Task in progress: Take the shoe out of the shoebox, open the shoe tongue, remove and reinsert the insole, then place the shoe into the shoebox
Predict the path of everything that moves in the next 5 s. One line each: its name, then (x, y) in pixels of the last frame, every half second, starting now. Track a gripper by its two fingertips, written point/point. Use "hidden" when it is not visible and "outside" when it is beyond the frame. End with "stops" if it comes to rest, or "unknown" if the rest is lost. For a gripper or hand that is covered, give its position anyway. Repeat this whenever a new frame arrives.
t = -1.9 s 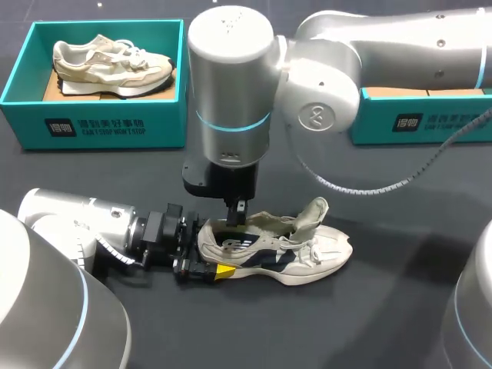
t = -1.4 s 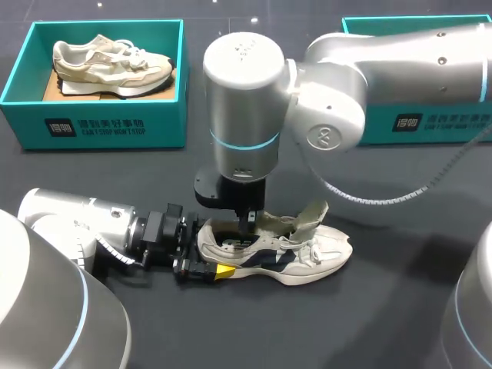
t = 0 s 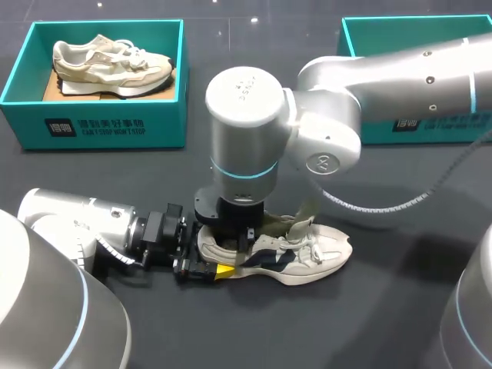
robot's right gripper: (244, 246)/(244, 246) (258, 245)/(258, 245) (263, 252)/(263, 240) (261, 257)/(262, 245) (260, 259)/(260, 259) (260, 258)/(260, 258) (265, 250)/(265, 250) (267, 244)/(267, 244) (258, 235)/(258, 235) (258, 244)/(258, 238) (261, 251)/(263, 240)

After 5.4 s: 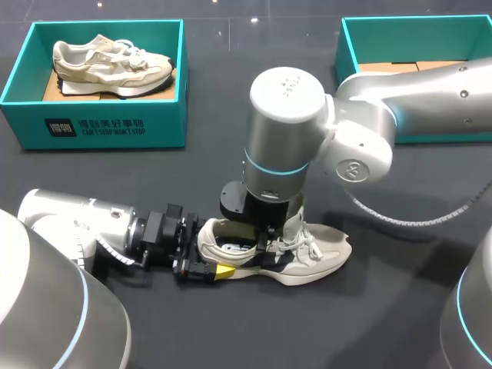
black insole with white logo: (271, 248) (271, 249) (271, 249) (271, 250) (271, 249) (270, 247) (270, 245) (269, 242) (265, 239) (250, 234) (244, 232)
robot's right gripper: (260, 254)/(262, 243) (259, 257)/(260, 251) (259, 257)/(260, 254) (258, 257)/(258, 255) (263, 251)/(263, 249) (264, 244)/(264, 242) (265, 239)/(265, 237) (270, 236)/(270, 235) (264, 231)/(263, 229) (247, 227)/(246, 226) (239, 227)/(236, 219)

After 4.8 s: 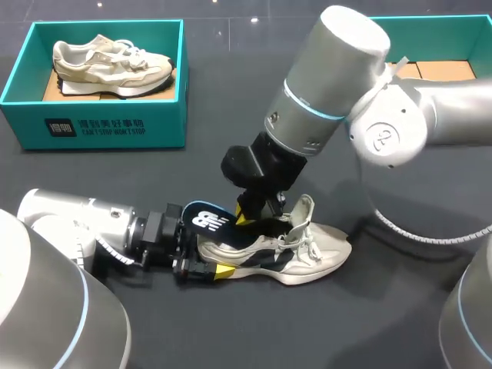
black insole with white logo: (244, 232) (244, 232) (244, 232) (244, 232) (244, 232) (244, 232) (244, 232) (243, 231) (232, 223) (225, 215) (221, 195)
robot's right gripper: (239, 224)/(239, 223) (240, 232)/(235, 209) (240, 231)/(233, 200) (233, 228)/(230, 200) (232, 230)/(231, 213) (229, 233)/(228, 223) (231, 236)/(229, 229) (228, 232)/(228, 231) (216, 223)/(216, 222) (210, 216)/(209, 215) (198, 184)/(197, 183)

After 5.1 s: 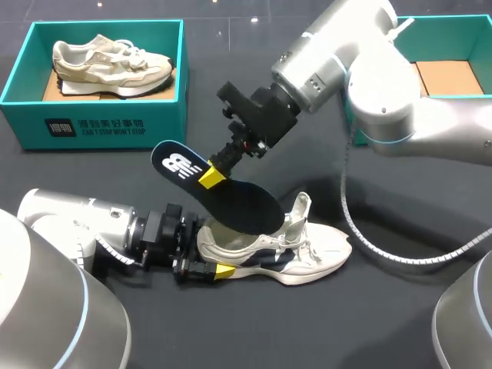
black insole with white logo: (221, 190) (216, 172) (215, 157) (223, 151) (247, 154) (276, 145) (312, 158) (331, 152) (344, 138) (337, 143) (337, 144)
robot's right gripper: (202, 185)/(201, 184) (203, 183)/(203, 182) (199, 145)/(198, 143) (210, 148)/(210, 147) (229, 140)/(228, 138) (257, 128)/(257, 126) (299, 141)/(299, 140) (318, 137)/(318, 135) (332, 121)/(331, 119) (327, 125)/(326, 123) (325, 126)/(325, 124)

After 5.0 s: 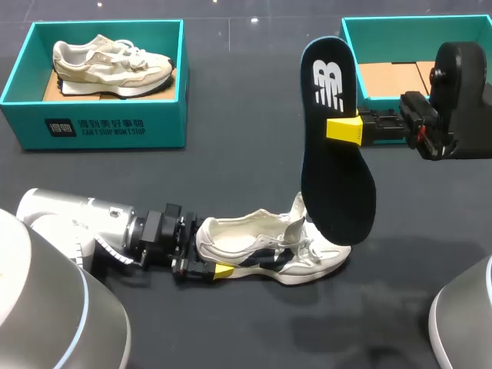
robot's left gripper: (237, 236)/(234, 269) (231, 234)/(228, 268) (216, 235)/(209, 270) (207, 232)/(198, 267) (198, 222)/(191, 257) (197, 222)/(192, 259) (198, 216)/(196, 255) (202, 216)/(200, 253) (218, 199)/(217, 238) (240, 192)/(240, 230) (253, 201)/(255, 232)

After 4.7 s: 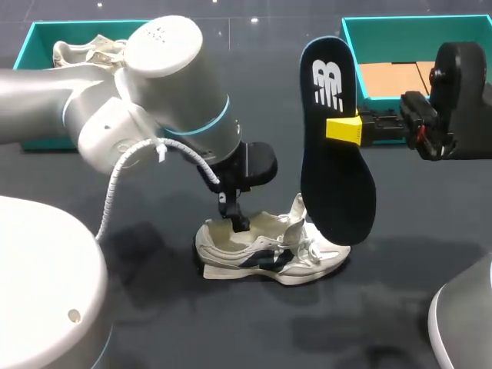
white and navy sneaker: (272, 249) (272, 249) (272, 249) (271, 245) (263, 240) (245, 233) (233, 232) (236, 240) (248, 242) (255, 245) (256, 246)
robot's left gripper: (247, 193)/(248, 230) (255, 207)/(257, 237) (258, 222)/(258, 233) (258, 227)/(258, 228) (256, 214)/(255, 215) (244, 206)/(243, 206) (237, 208)/(236, 208) (247, 217)/(245, 217) (260, 222)/(258, 222) (265, 226)/(264, 227) (278, 226)/(264, 227)

